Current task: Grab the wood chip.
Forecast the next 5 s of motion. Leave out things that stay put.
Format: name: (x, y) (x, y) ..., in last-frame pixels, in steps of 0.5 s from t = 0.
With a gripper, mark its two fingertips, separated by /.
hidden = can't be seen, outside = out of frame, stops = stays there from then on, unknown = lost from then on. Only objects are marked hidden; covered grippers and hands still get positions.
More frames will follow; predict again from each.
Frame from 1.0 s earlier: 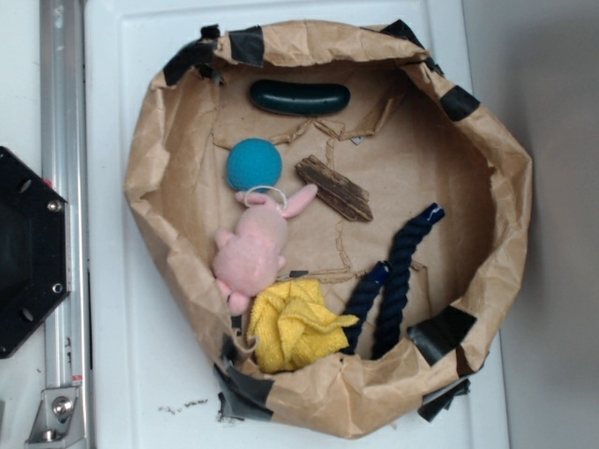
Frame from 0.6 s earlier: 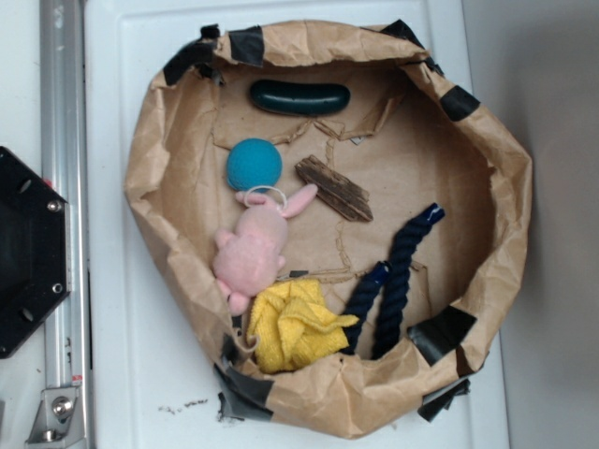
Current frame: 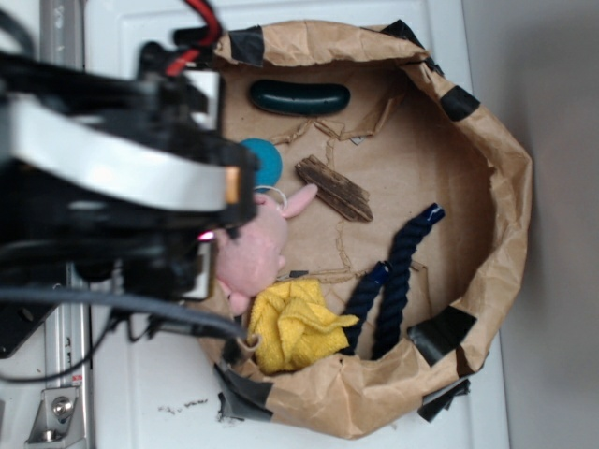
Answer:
brown wood chip: (334, 188) (334, 188) hidden hidden hidden hidden hidden hidden (299, 179) hidden hidden
pink plush bunny: (255, 248) (255, 248) (255, 248) (253, 248) (238, 246) (235, 245) (234, 245) (234, 245) (234, 245) (234, 246) (224, 246)
blue ball: (254, 166) hidden hidden hidden hidden hidden (220, 170) (220, 170) (220, 170) (215, 171) (212, 171)
black robot gripper: (201, 98)/(195, 276) (275, 122)/(261, 245) (342, 145)/(328, 243) (347, 149)/(333, 244) (304, 148)/(290, 248) (296, 138)/(284, 249) (267, 118)/(253, 238) (286, 119)/(263, 234) (322, 130)/(294, 224) (306, 133)/(285, 227) (271, 130)/(256, 228)

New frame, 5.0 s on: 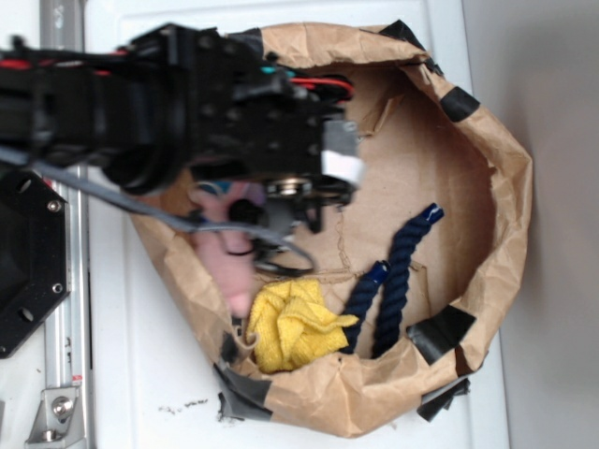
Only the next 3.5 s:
brown wood chip: hidden (303, 182) (302, 181) (300, 176) (304, 172) (306, 170) (308, 169) hidden
pink plush bunny: (224, 246) (210, 243) (214, 242) (224, 241) stops
blue ball: (212, 171) (211, 172) (218, 171) (227, 166) (228, 162) (227, 161) stops
black robot gripper: (271, 130)/(256, 228) (257, 125)/(238, 221) (271, 126)/(252, 219) (298, 136)/(283, 212) (304, 149)/(295, 193) (306, 151)/(298, 190) (308, 152)/(301, 186) (363, 175)/(357, 212)

